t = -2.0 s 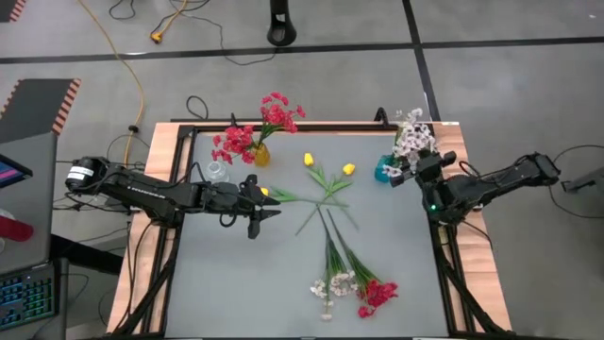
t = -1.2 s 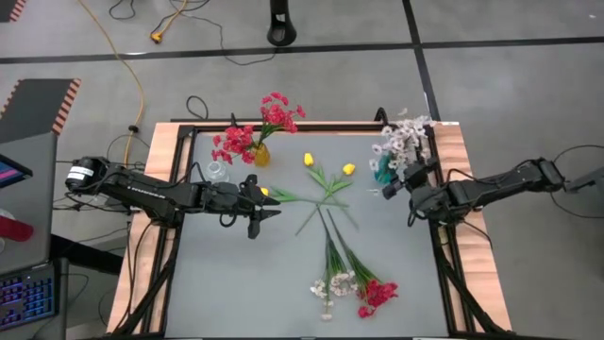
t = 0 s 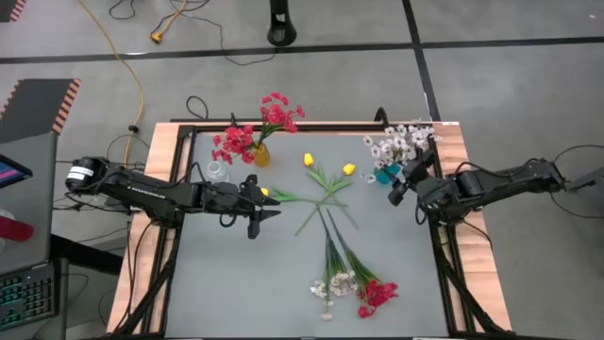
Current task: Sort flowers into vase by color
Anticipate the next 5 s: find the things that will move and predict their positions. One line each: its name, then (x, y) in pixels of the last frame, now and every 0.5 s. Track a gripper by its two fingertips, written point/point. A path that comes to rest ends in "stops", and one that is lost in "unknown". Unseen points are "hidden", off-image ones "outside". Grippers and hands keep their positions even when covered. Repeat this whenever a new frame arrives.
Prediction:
yellow tulip: (328, 188) (328, 188) (328, 188) (328, 188) (328, 188) (328, 188) (328, 188) (318, 192) (294, 192) (279, 182) (274, 182)
robot's left gripper: (280, 204)/(281, 211) (280, 204)/(281, 212) (280, 204)/(281, 211) (280, 204)/(281, 211) (280, 204)/(281, 212) (280, 205)/(281, 212) (280, 205)/(281, 212) (280, 205)/(281, 212) (280, 205)/(281, 212) (285, 199)/(286, 205) (285, 188)/(286, 196)
robot's right gripper: (383, 170)/(393, 159) (392, 169)/(400, 159) (390, 175)/(397, 166) (387, 201)/(390, 191) (365, 212)/(368, 203) (350, 220)/(354, 212) (349, 225)/(353, 217) (350, 222)/(351, 221) (338, 218)/(338, 218) (318, 212)/(319, 211) (313, 208)/(313, 207)

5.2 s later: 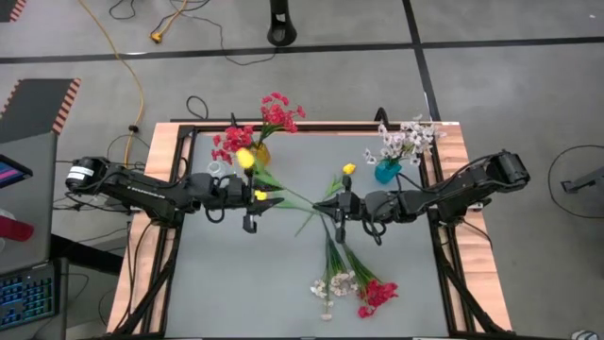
yellow tulip: (273, 182) (271, 185) (271, 187) (271, 189) (268, 183) (223, 162) (192, 147) (185, 143) (186, 145) (188, 151) (193, 161)
robot's left gripper: (284, 188)/(284, 197) (284, 186)/(284, 195) (282, 186)/(282, 196) (282, 190)/(282, 191) (277, 183)/(278, 183) (231, 164)/(231, 165) (200, 149)/(200, 149) (191, 145)/(191, 145) (192, 146)/(192, 146) (190, 146)/(195, 150) (193, 150)/(200, 157)

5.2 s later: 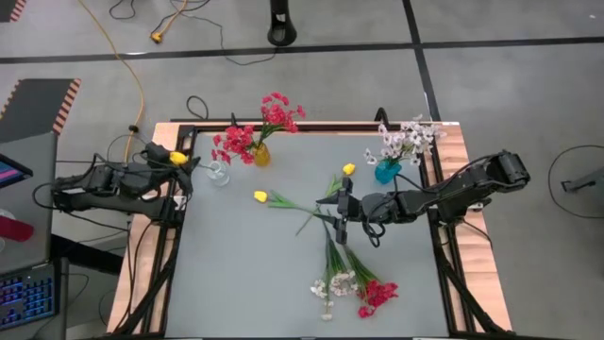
red flower bunch: (365, 277) (365, 277) (365, 277) (365, 277) (365, 277) (365, 277) (365, 277) (365, 277) (372, 268) (383, 254) (388, 248)
robot's left gripper: (193, 150)/(200, 157) (199, 160)/(205, 167) (199, 173)/(206, 179) (200, 195)/(205, 200) (217, 210)/(222, 216) (237, 222)/(240, 230) (259, 232)/(262, 241) (273, 240)/(276, 249) stops
robot's right gripper: (314, 215)/(316, 202) (314, 215)/(316, 202) (314, 215)/(316, 202) (314, 215)/(316, 202) (315, 215)/(316, 202) (315, 214)/(317, 201) (315, 215)/(318, 204) (320, 217)/(322, 207) (326, 218)/(328, 209) (324, 214)/(325, 212) (323, 213)/(323, 212)

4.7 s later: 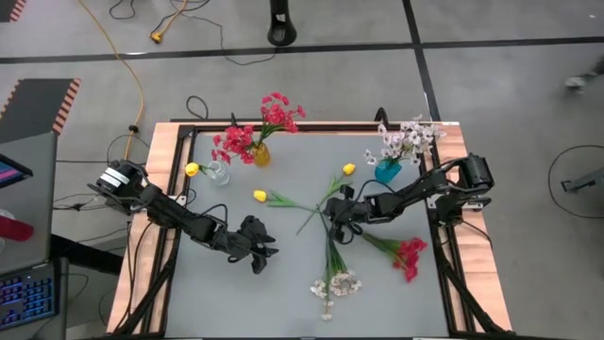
yellow tulip: (293, 206) (292, 205) (292, 205) (292, 204) (292, 204) (290, 204) (278, 208) (265, 212) (259, 212) stops
red flower bunch: (388, 248) (388, 248) (388, 248) (389, 243) (391, 235) (392, 228) (387, 231) (383, 233) stops
robot's left gripper: (276, 241)/(279, 251) (276, 240)/(279, 249) (276, 240)/(279, 249) (276, 240)/(279, 249) (276, 240)/(279, 249) (276, 240)/(279, 249) (281, 241)/(284, 250) (283, 229)/(287, 238) (285, 221)/(289, 229) (285, 216)/(289, 223) (287, 220)/(287, 220)
robot's right gripper: (324, 214)/(324, 212) (322, 214)/(323, 212) (323, 216)/(324, 210) (326, 214)/(327, 209) (326, 213)/(327, 210) (325, 212)/(326, 211) (318, 216)/(318, 215) (305, 225)/(306, 225) (299, 229)/(299, 229) stops

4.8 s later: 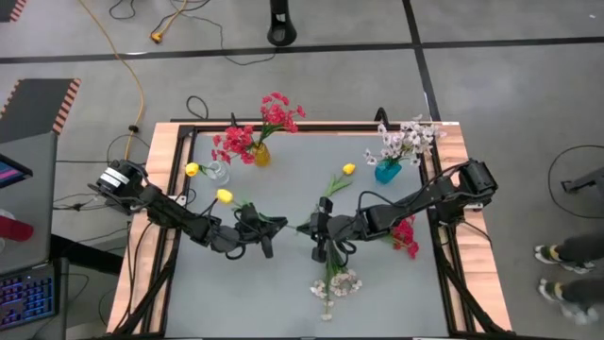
yellow tulip: (204, 171) (204, 171) (204, 171) (200, 169) (193, 165) (187, 161) (185, 157) stops
yellow tulip: (258, 214) (259, 215) (233, 199) (214, 183) (207, 170) (201, 163) (196, 159) (192, 157) (188, 157) stops
robot's left gripper: (286, 219)/(287, 220) (285, 224)/(285, 224) (259, 210)/(259, 210) (239, 192)/(239, 192) (233, 177)/(233, 177) (226, 169)/(226, 169) (222, 163)/(222, 163) (217, 158)/(217, 158) (208, 161)/(208, 161) stops
robot's right gripper: (298, 231)/(298, 230) (297, 235)/(298, 226) (296, 232)/(299, 221) stops

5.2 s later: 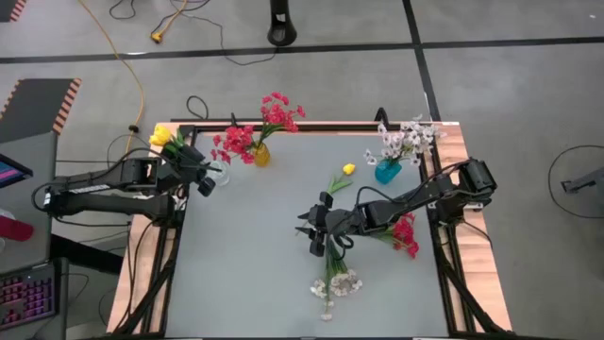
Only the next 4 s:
yellow tulip: (185, 161) (183, 159) (182, 157) (186, 151) (188, 141) (193, 142) (197, 138) (199, 138) (207, 135)
robot's left gripper: (205, 158)/(209, 162) (200, 164)/(206, 172) (200, 157)/(207, 164) (208, 153)/(208, 153) (203, 132)/(203, 132) (204, 127)/(204, 127) (203, 123)/(203, 123) (205, 124)/(207, 124) (198, 124)/(211, 129)

